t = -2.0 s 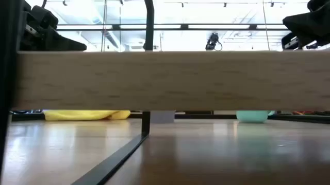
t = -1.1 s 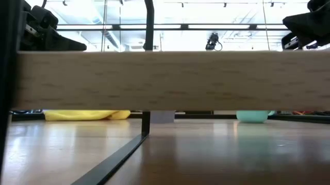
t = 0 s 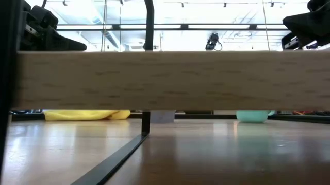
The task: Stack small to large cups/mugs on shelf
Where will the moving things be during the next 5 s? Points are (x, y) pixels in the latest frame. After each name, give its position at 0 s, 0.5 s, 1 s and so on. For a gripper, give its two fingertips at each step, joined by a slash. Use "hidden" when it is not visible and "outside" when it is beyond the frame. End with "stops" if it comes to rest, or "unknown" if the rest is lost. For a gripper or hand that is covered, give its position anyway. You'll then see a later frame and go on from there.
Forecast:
left gripper: (86, 46)/(86, 49) (87, 39)/(87, 43) (89, 34)/(90, 37) (88, 27)/(89, 30) (87, 18)/(87, 21) (87, 20)/(88, 22) (88, 22)/(88, 24) (88, 23)/(89, 26) (89, 25)/(90, 28) (91, 28)/(91, 32) (92, 33)/(92, 36)
right gripper: (283, 20)/(284, 23) (283, 20)/(284, 23) (283, 19)/(283, 22) (284, 1)/(284, 4) outside outside (270, 5)/(273, 7) (266, 23)/(271, 27) (252, 52)/(257, 55) (245, 77)/(251, 80) (248, 93)/(255, 96)

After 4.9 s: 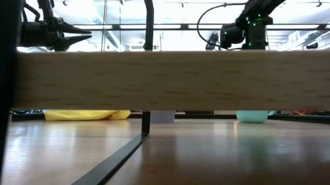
mint green mug: (253, 109) (253, 109) (251, 109) (240, 109) (227, 104) (224, 103) (225, 105) (226, 108) (223, 109) stops
left gripper: (92, 32)/(92, 36) (92, 35)/(92, 38) (92, 36)/(92, 39) (92, 36)/(92, 40) (93, 40)/(93, 42) (93, 41)/(93, 43) (93, 41)/(93, 43) (93, 41)/(93, 43) outside outside outside
right gripper: (249, 92)/(255, 95) (248, 96)/(254, 99) (248, 100)/(252, 102) (246, 102)/(248, 103) (239, 97)/(241, 98) (237, 95)/(239, 96) (237, 95)/(241, 97) (237, 95)/(242, 97) (228, 74)/(234, 78) (229, 49)/(235, 54) (233, 38)/(237, 43)

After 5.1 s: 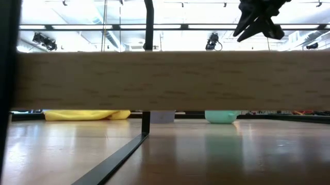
clear plastic cup: hidden hidden hidden hidden hidden hidden (69, 38) (150, 36) (190, 54) hidden (189, 98)
left gripper: outside outside outside outside outside outside (53, 32)/(58, 30) (138, 31)/(142, 28) (181, 61)/(185, 58) (182, 84)/(186, 82) (180, 97)/(184, 94)
right gripper: (234, 36)/(238, 42) (237, 30)/(240, 36) (241, 24)/(243, 32) (244, 21)/(245, 29) (246, 18)/(248, 27) (246, 18)/(248, 27) (258, 26)/(260, 34) (285, 40)/(289, 46) (304, 49)/(309, 53) (295, 61)/(300, 65) (291, 65)/(296, 68)

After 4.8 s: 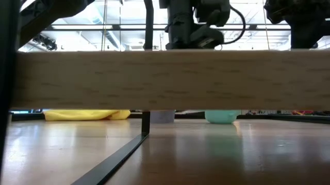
clear plastic cup: (189, 94) (189, 103) (194, 107) stops
left gripper: (180, 94)/(184, 91) (180, 101)/(184, 99) (184, 104)/(188, 102) (179, 90)/(189, 87) (161, 43)/(169, 38) outside outside outside outside outside outside
right gripper: (292, 64)/(298, 68) (289, 66)/(294, 69) (289, 65)/(294, 69) (285, 57)/(290, 61) (262, 49)/(265, 52) (221, 52)/(225, 55) (199, 58)/(205, 61) (192, 72)/(201, 75) (189, 85)/(199, 88) (190, 94)/(196, 97) (191, 99)/(195, 101)

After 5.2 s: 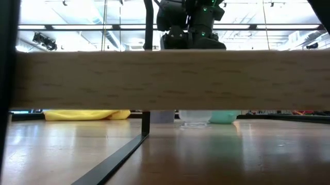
clear plastic cup: (195, 107) hidden (221, 38) hidden hidden hidden hidden hidden hidden hidden hidden
right gripper: (192, 100)/(194, 102) (205, 75)/(208, 77) (227, 29)/(230, 31) outside outside outside outside outside outside outside outside

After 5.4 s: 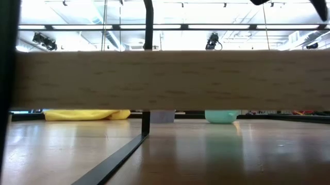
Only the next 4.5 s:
right gripper: (323, 20)/(325, 21) (324, 24)/(326, 25) (329, 47)/(329, 48) (329, 53)/(329, 54) outside outside outside outside outside outside

